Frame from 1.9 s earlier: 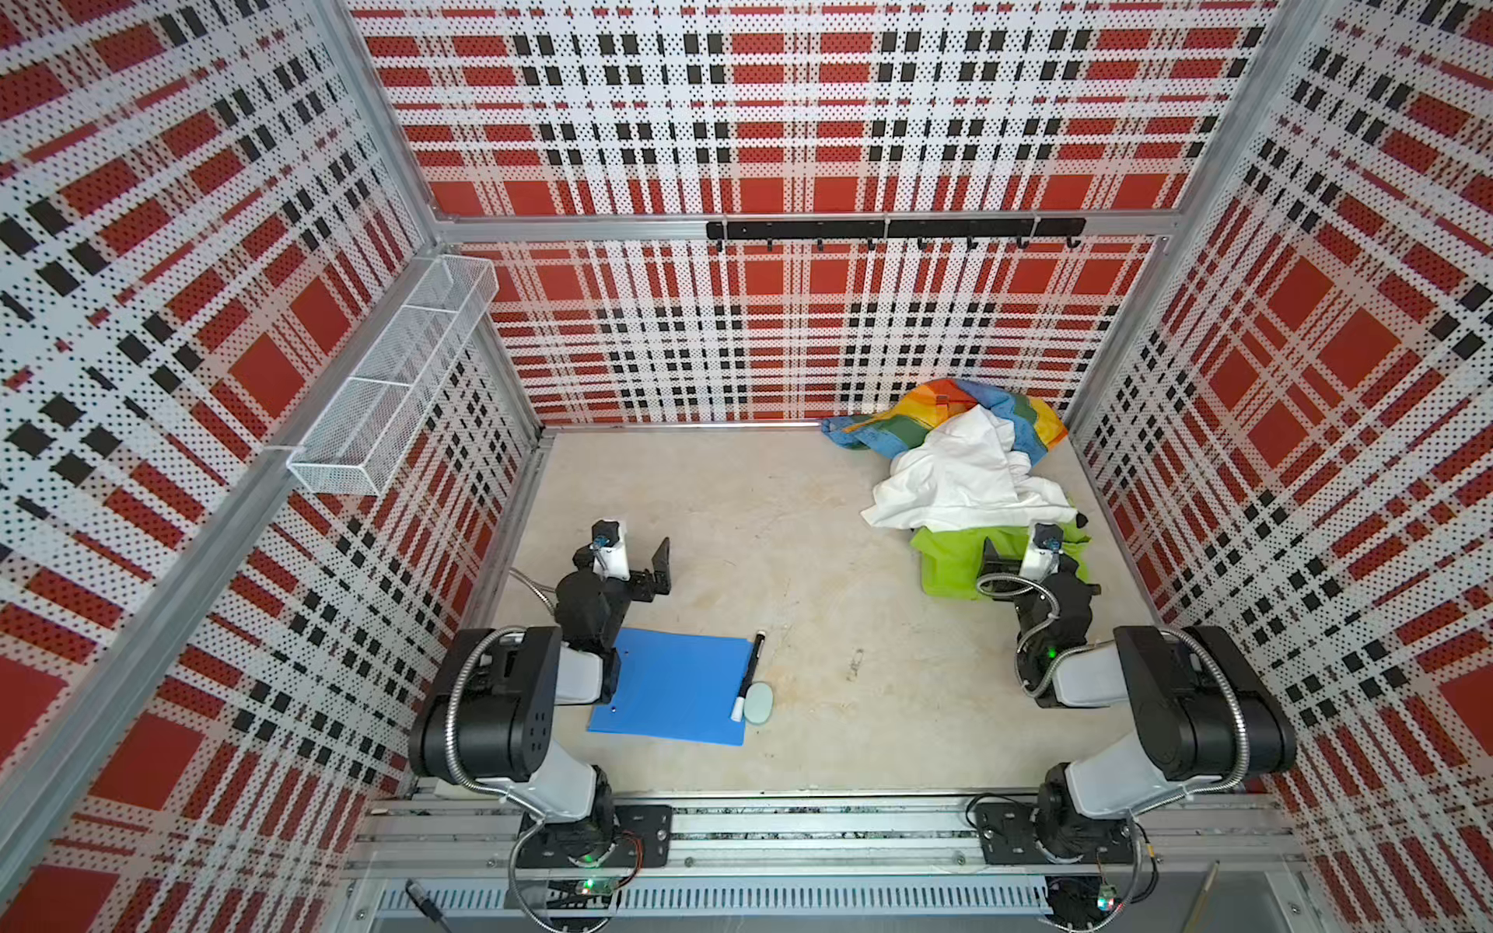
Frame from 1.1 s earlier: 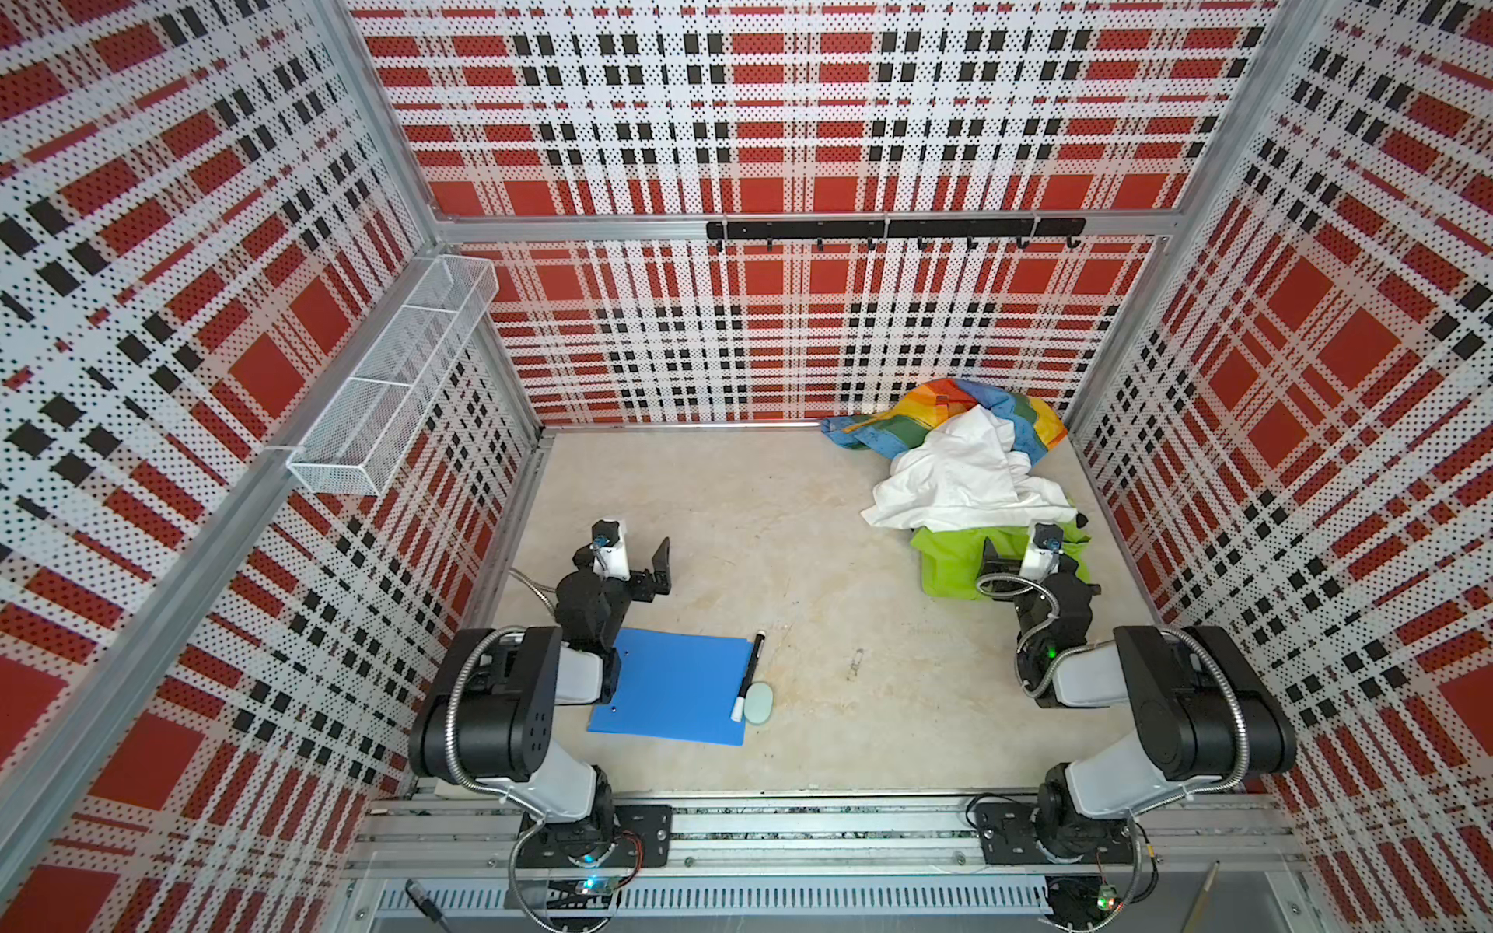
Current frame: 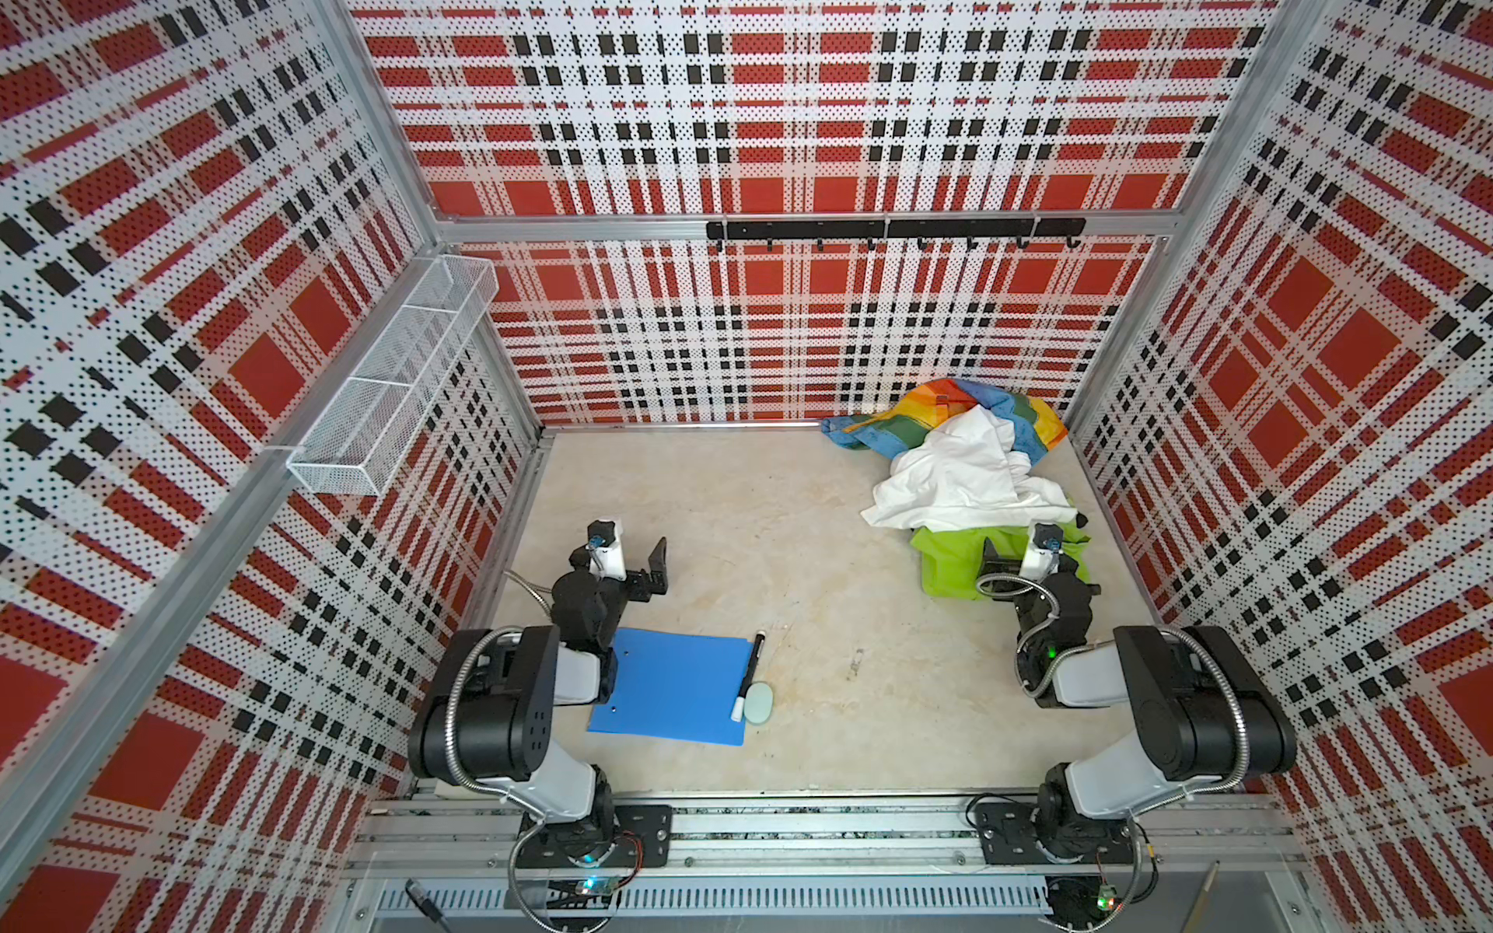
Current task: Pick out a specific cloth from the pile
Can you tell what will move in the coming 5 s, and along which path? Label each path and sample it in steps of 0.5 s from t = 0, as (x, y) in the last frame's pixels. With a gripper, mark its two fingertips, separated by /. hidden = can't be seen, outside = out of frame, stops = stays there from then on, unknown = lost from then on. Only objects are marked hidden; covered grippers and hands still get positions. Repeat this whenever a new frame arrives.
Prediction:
lime green cloth: (994, 557) (994, 557) (994, 557) (994, 557) (994, 557) (994, 560) (999, 553) (1002, 523) stops
white cloth: (961, 480) (961, 480) (961, 480) (961, 480) (961, 480) (961, 480) (957, 478) (937, 471) stops
left gripper: (590, 539)/(665, 539) (579, 536)/(656, 534) (639, 478)/(714, 476) (758, 434)/(809, 453) (768, 466)/(814, 480) (751, 457)/(798, 469) (754, 460)/(801, 471) (762, 465)/(809, 476) stops
right gripper: (987, 539)/(1059, 543) (1005, 534)/(1082, 539) (1043, 495)/(1115, 502) (1029, 460)/(1073, 467) (1012, 501)/(1041, 492) (1024, 532)/(1043, 515) (1036, 506)/(1050, 493) (999, 438)/(1011, 427) (974, 429)/(989, 415) (989, 411)/(1005, 397) (985, 509)/(1002, 492)

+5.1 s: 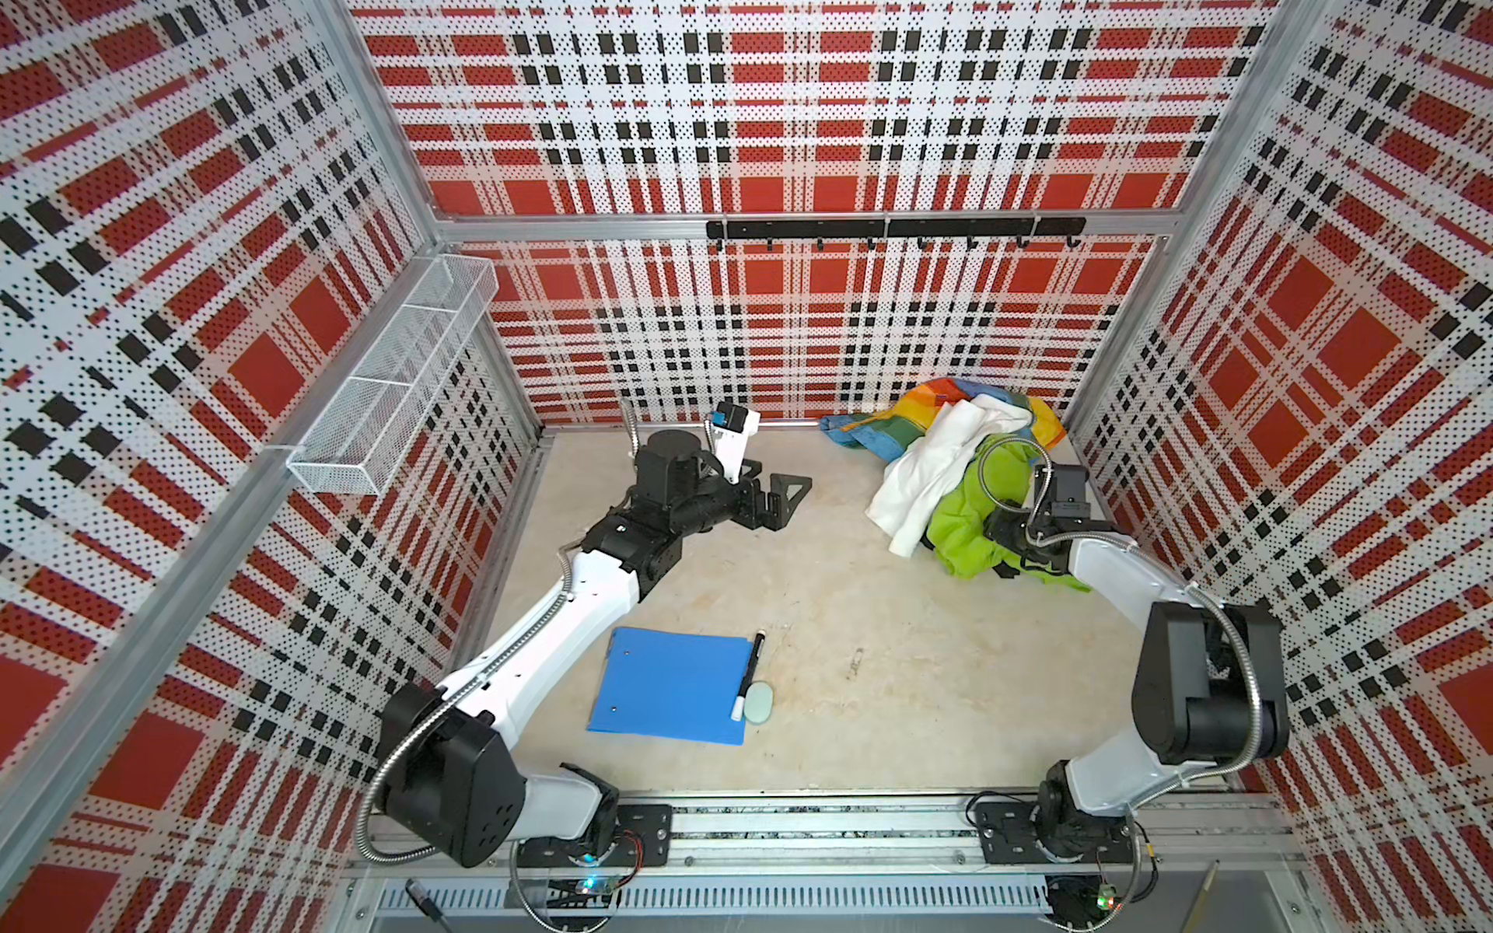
lime green cloth: (1001, 511) (1015, 478) (996, 490) (999, 487) (1001, 494) (998, 490) (998, 495) (1000, 498) (1002, 481) (1004, 471) (1008, 469)
left gripper: (765, 466)/(812, 478) (765, 466)/(812, 478) (768, 466)/(814, 480) (770, 468)/(816, 483) (779, 476)/(826, 492) (781, 476)/(828, 494) (782, 476)/(828, 495) (783, 478)/(830, 496) (788, 481)/(834, 501) stops
right gripper: (984, 529)/(1001, 511) (998, 429)/(1010, 418) (963, 443)/(980, 429) (965, 440)/(982, 425) (975, 462)/(991, 441) (972, 491)/(986, 473) (962, 441)/(978, 427) (968, 451)/(983, 435) (958, 498)/(978, 480) (952, 533)/(975, 515) (942, 527)/(963, 513)

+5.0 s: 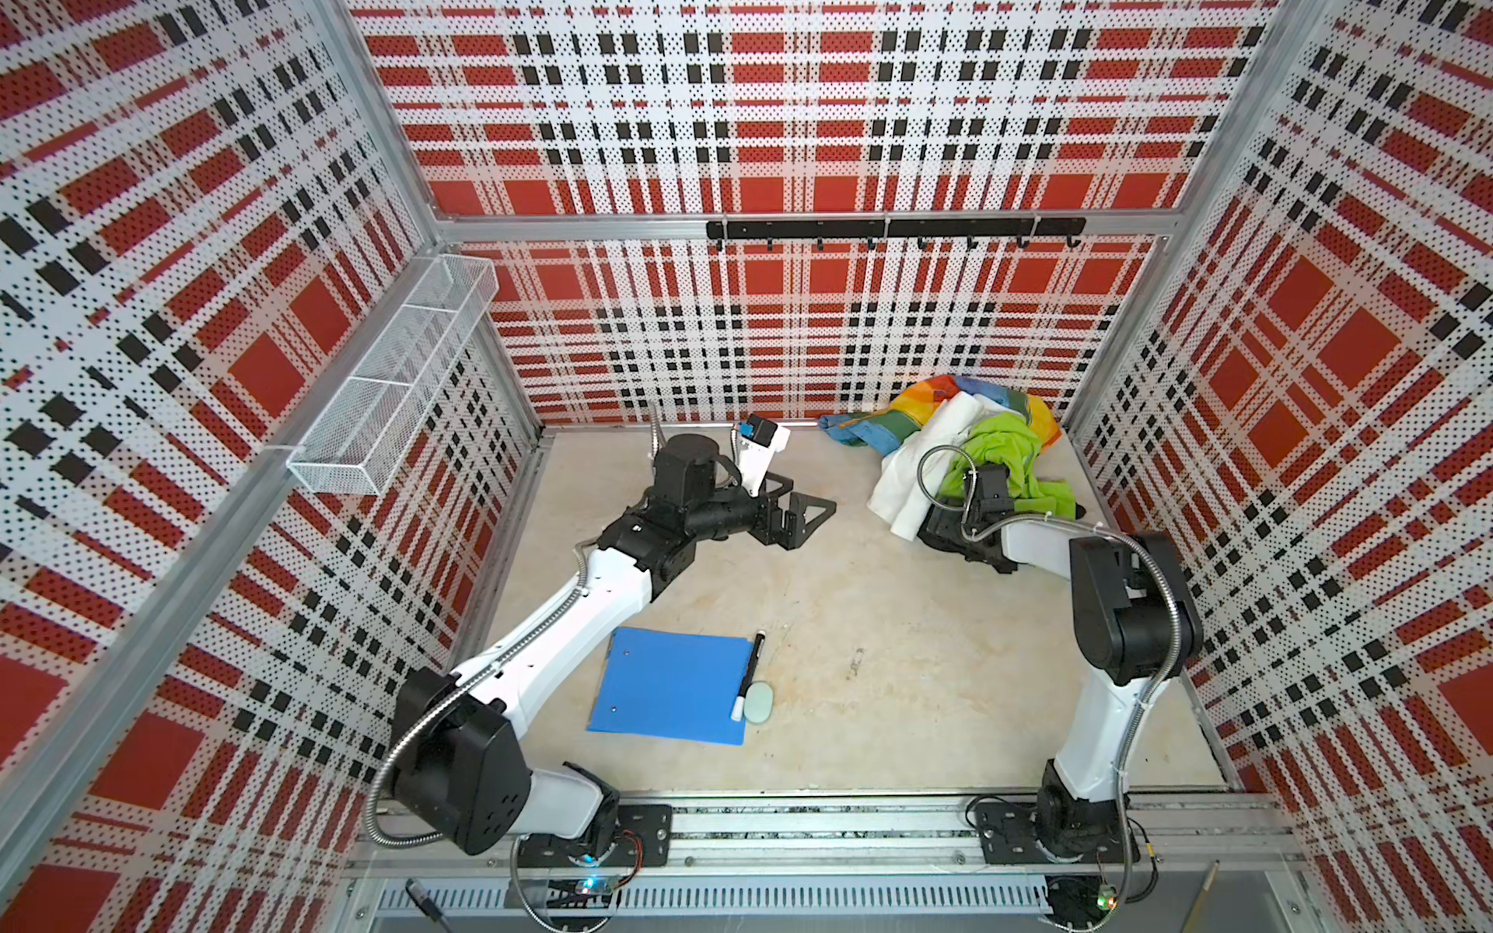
black cloth: (975, 532) (975, 532) (959, 529) (956, 526) (954, 521) (952, 514) (952, 507) (959, 494) (961, 482) (958, 469) (943, 437)
lime green cloth: (1008, 469) (1008, 469) (1003, 478) (1001, 477) (1002, 472) (1007, 477) (1019, 488) (1052, 524) (1078, 515) stops
white cloth: (921, 462) (924, 462) (919, 455) (914, 452) (911, 448) (906, 450) (907, 448) (904, 455) (894, 486) (896, 495) (904, 496)
left gripper: (793, 483)/(837, 506) (791, 483)/(835, 504) (791, 483)/(835, 504) (791, 483)/(836, 505) (793, 485)/(837, 508) (793, 485)/(837, 508) (795, 485)/(839, 508) (791, 476)/(835, 501) (791, 473)/(832, 499) (784, 465)/(823, 493) (737, 442)/(773, 471)
right gripper: (942, 527)/(963, 513) (949, 522)/(959, 515) (956, 504)/(963, 497) (961, 496)/(968, 489) (970, 482)/(977, 475) (979, 464)/(986, 457) (985, 449)/(992, 442) (1000, 402)/(1007, 395) (1020, 348)/(1027, 341) (1025, 311)/(1032, 304) (994, 256)/(1004, 249)

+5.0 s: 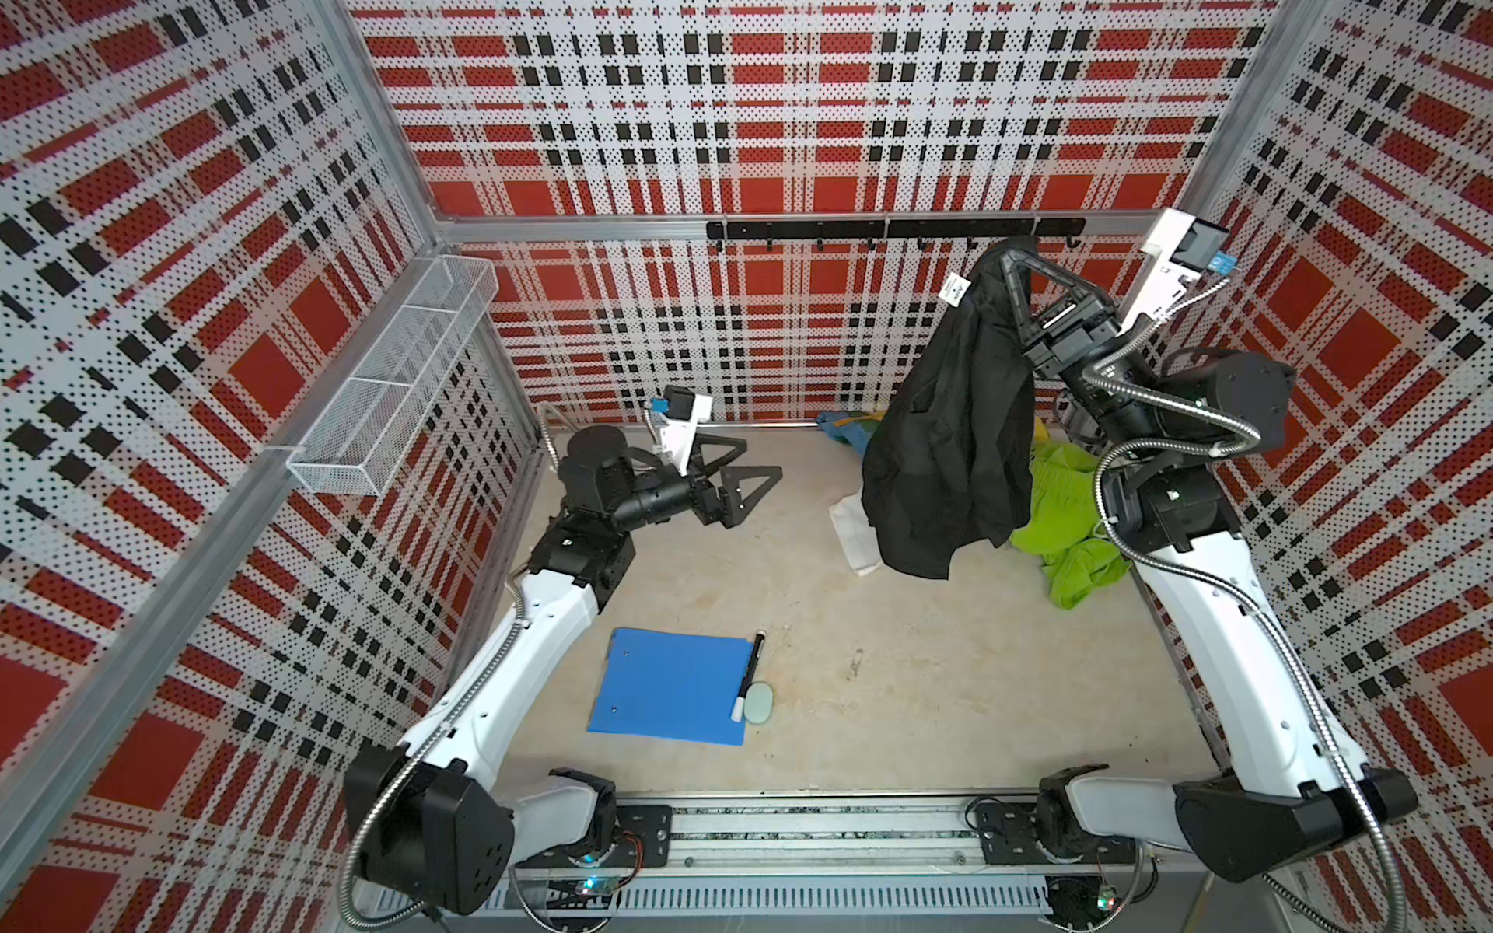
black cloth: (952, 436) (819, 448) (682, 470) (686, 494) (689, 509) (691, 514) (695, 518) (702, 517) (697, 514) (676, 515) (683, 514)
left gripper: (746, 443)/(781, 473) (620, 427)/(667, 439) (569, 428)/(617, 429) (582, 432)/(624, 425) (592, 432)/(634, 425) (622, 434)/(664, 426) (661, 445)/(697, 443) (711, 481)/(727, 504) (670, 480)/(687, 502) (631, 498)/(649, 522) (646, 492)/(665, 521)
right gripper: (1008, 257)/(1017, 250) (813, 260)/(822, 253) (698, 341)/(705, 334) (701, 413)/(708, 405) (700, 461)/(711, 450) (724, 471)/(744, 460) (761, 482)/(791, 473) (835, 501)/(879, 494) (855, 510)/(899, 505) (861, 518)/(906, 510) (874, 529)/(923, 515)

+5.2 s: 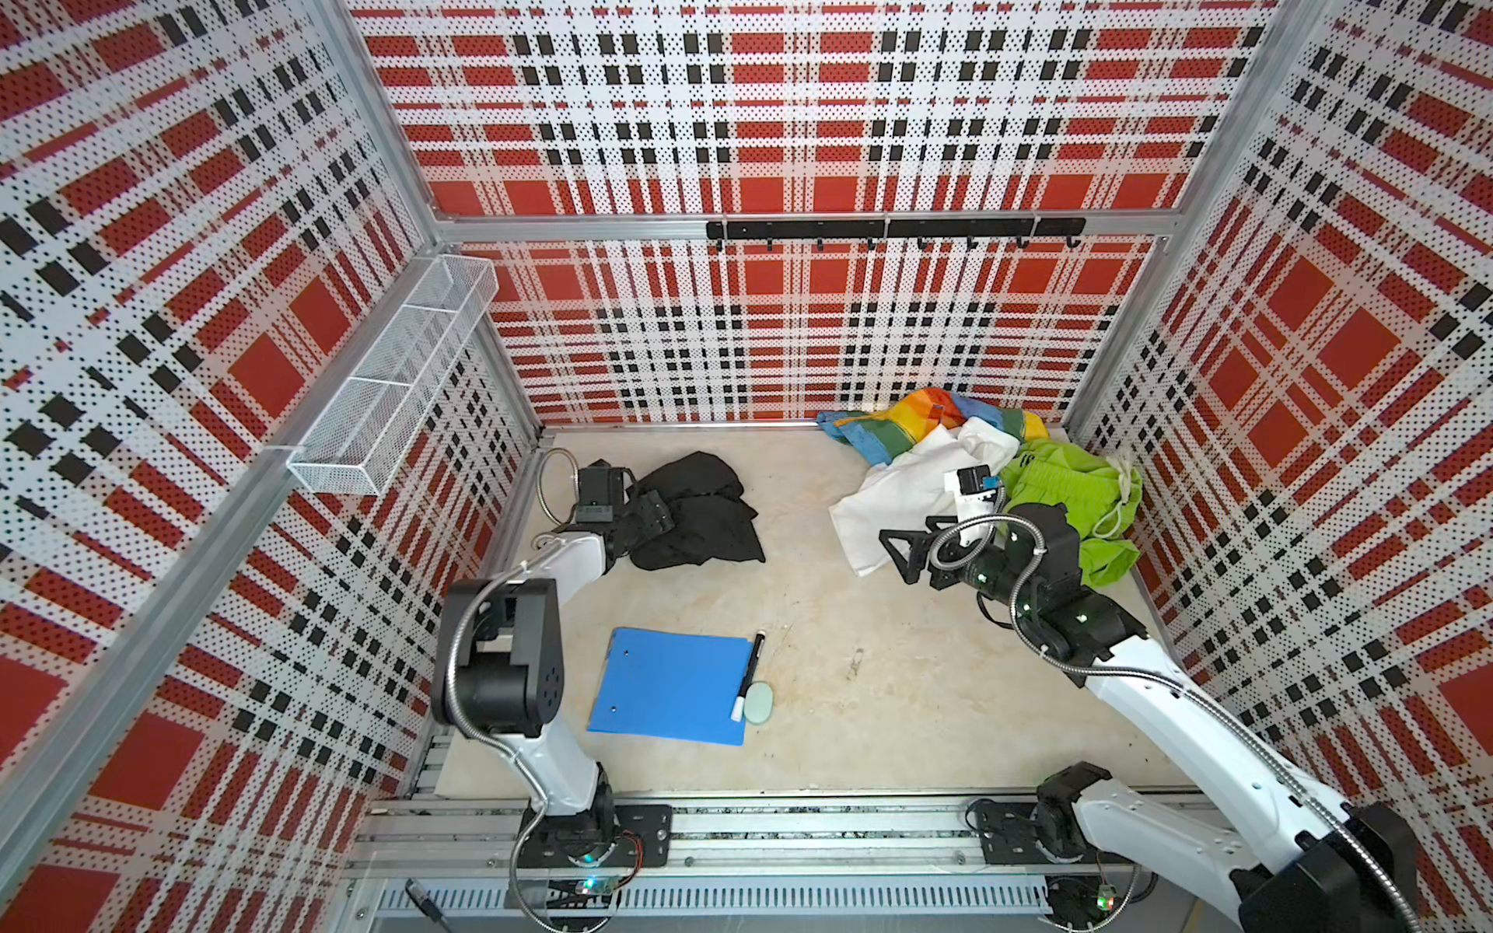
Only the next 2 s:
left gripper: (653, 490)/(672, 520) (628, 517)/(663, 530) (601, 546)/(656, 542) (594, 547)/(663, 544) (583, 541)/(653, 536)
right gripper: (880, 534)/(931, 518) (912, 540)/(968, 532) (949, 545)/(1010, 546) (982, 545)/(1044, 549) (1001, 550)/(1066, 553)

